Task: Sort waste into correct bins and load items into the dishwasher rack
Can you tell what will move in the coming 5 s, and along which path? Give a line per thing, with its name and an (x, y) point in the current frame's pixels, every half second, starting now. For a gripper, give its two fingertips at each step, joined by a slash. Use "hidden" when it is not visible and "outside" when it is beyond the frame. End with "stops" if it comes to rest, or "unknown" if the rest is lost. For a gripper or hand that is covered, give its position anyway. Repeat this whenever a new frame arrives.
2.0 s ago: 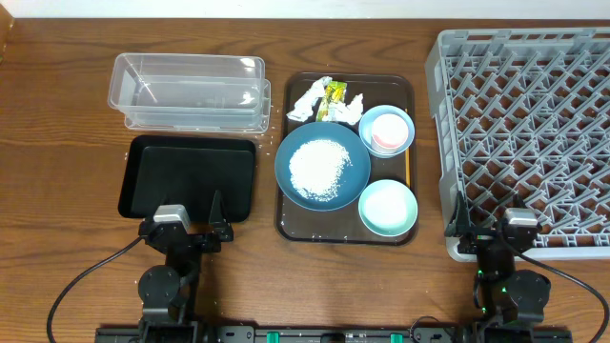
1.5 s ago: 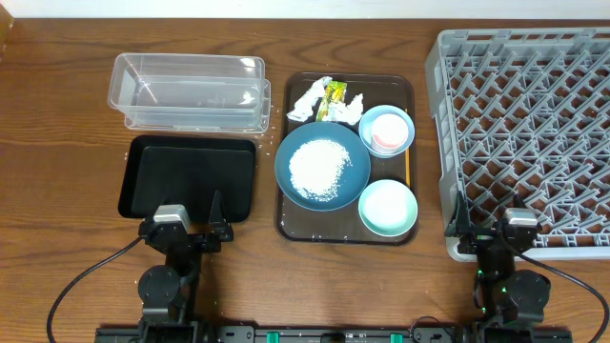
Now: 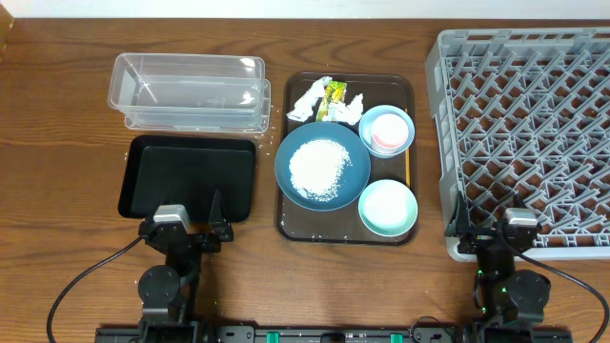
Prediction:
left gripper: (166, 195)/(217, 191) (166, 195)/(217, 191) (173, 194)/(229, 192) (189, 171)/(238, 185) (234, 156)/(269, 186) (311, 151)/(327, 194) (329, 145)/(350, 185) (347, 139)/(373, 175) (358, 146)/(382, 180) (356, 151)/(377, 178) (355, 152)/(374, 178)

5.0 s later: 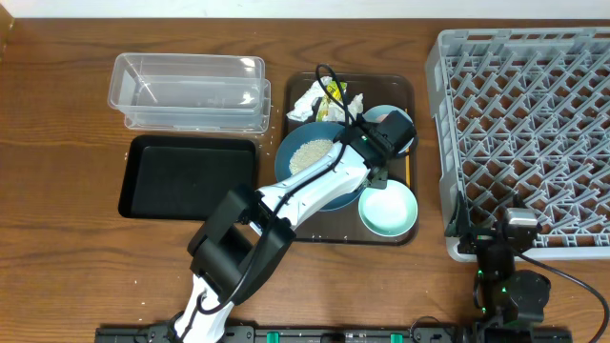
white rice: (318, 169) (318, 169) (310, 167) (312, 167) (313, 168) (307, 166) (302, 165) stops
left gripper: (355, 152)/(374, 178) (355, 154)/(373, 178) (358, 162)/(366, 172) (358, 159)/(365, 169) (357, 156)/(364, 166) (356, 155)/(364, 165) (356, 157)/(364, 167) (355, 160)/(363, 169) (355, 162)/(362, 170) (353, 166)/(361, 174) (353, 169)/(360, 177)

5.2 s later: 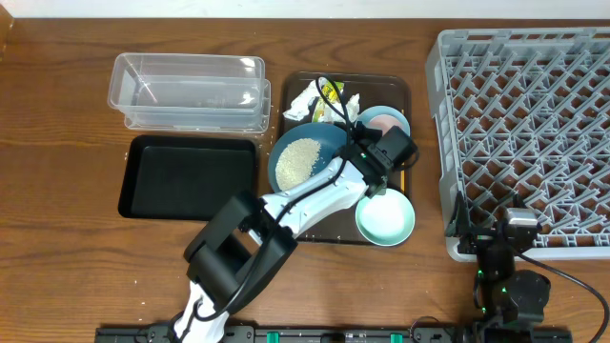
dark blue plate: (315, 166) (299, 158) (278, 146) (255, 151) (232, 156) (224, 156) (219, 155) (209, 167) (202, 155) (192, 157) (194, 158)
white rice: (297, 166) (285, 159) (267, 149) (244, 159) (222, 169) (213, 172) (207, 173) (193, 190) (200, 187) stops
left gripper: (353, 170)/(360, 178) (337, 160)/(344, 168) (315, 146)/(322, 154) (285, 138)/(291, 144) (256, 129)/(261, 134) (241, 124)/(246, 129) (231, 119)/(234, 124) (210, 132)/(213, 136) (192, 126)/(194, 130) (179, 127)/(181, 131) (185, 132)/(187, 136)

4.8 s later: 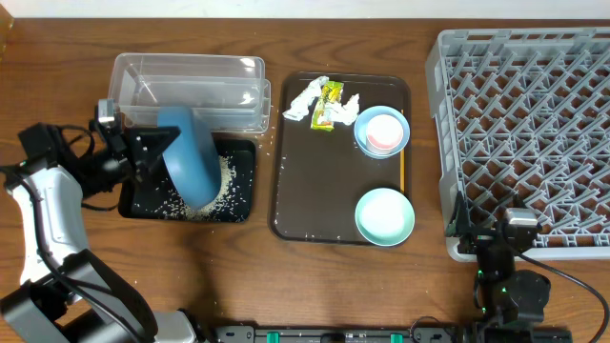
dark blue plate: (190, 157) (200, 159) (238, 165) (276, 170) (314, 175) stops
crumpled white napkin: (341, 111) (341, 111) (341, 111) (341, 111) (341, 111) (341, 111) (341, 111) (341, 111) (342, 110) (344, 102) (346, 75)
left gripper: (178, 129)/(180, 132) (195, 137)/(197, 141) (245, 148)/(249, 154) (295, 159)/(301, 166) (345, 171)/(353, 179) (335, 158)/(358, 192) (329, 133)/(354, 157) (323, 108)/(350, 121) (324, 107)/(347, 116) (332, 103)/(340, 107) (313, 76)/(321, 79)

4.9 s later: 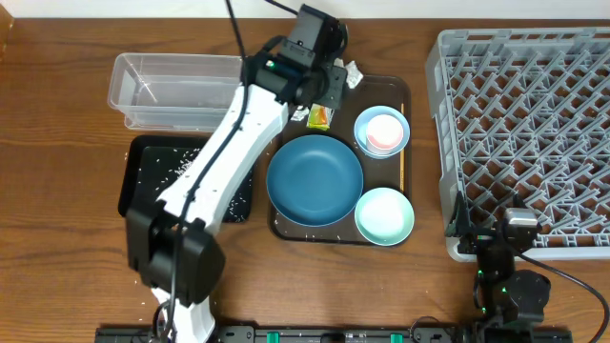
crumpled white napkin: (346, 75) hidden hidden (190, 95) stops
long twisted white napkin: (304, 98) (304, 98) (304, 98) (304, 98) (304, 98) hidden hidden hidden hidden (208, 93) (208, 92)
left gripper: (331, 79)/(338, 83) (244, 62)/(252, 66) (218, 70)/(247, 73) (260, 77)/(299, 86) (291, 92)/(322, 102) (299, 99)/(313, 104) (283, 82)/(292, 86) (233, 69)/(242, 72) (180, 73)/(204, 75) (213, 75)/(257, 80) (306, 92)/(341, 103)

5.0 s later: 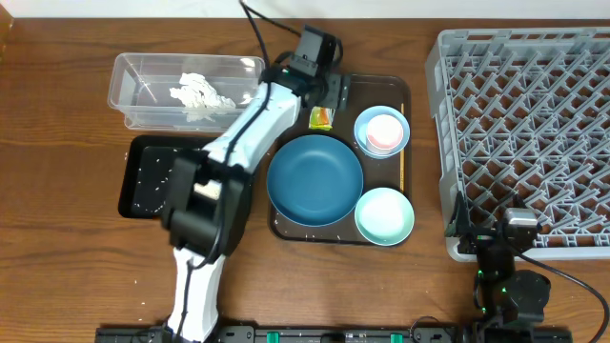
yellow-green snack wrapper: (324, 105) (324, 105) (290, 97) (247, 88) (205, 78) (228, 89) (233, 91) stops
left gripper: (306, 92)/(341, 103) (312, 101)/(337, 109) (277, 95)/(297, 101) (233, 85)/(248, 88) (189, 74)/(199, 76) (141, 70)/(183, 73) (42, 94)/(86, 100) (8, 111)/(50, 114) stops
right gripper: (459, 192)/(517, 194) (459, 192)/(517, 194) (459, 192)/(517, 194) (459, 192)/(517, 194) (459, 192)/(517, 194) (459, 192)/(517, 194) (459, 192)/(517, 194) (461, 185)/(522, 182) (491, 187)/(563, 169) (432, 89)/(481, 40) (358, 121)/(378, 73)

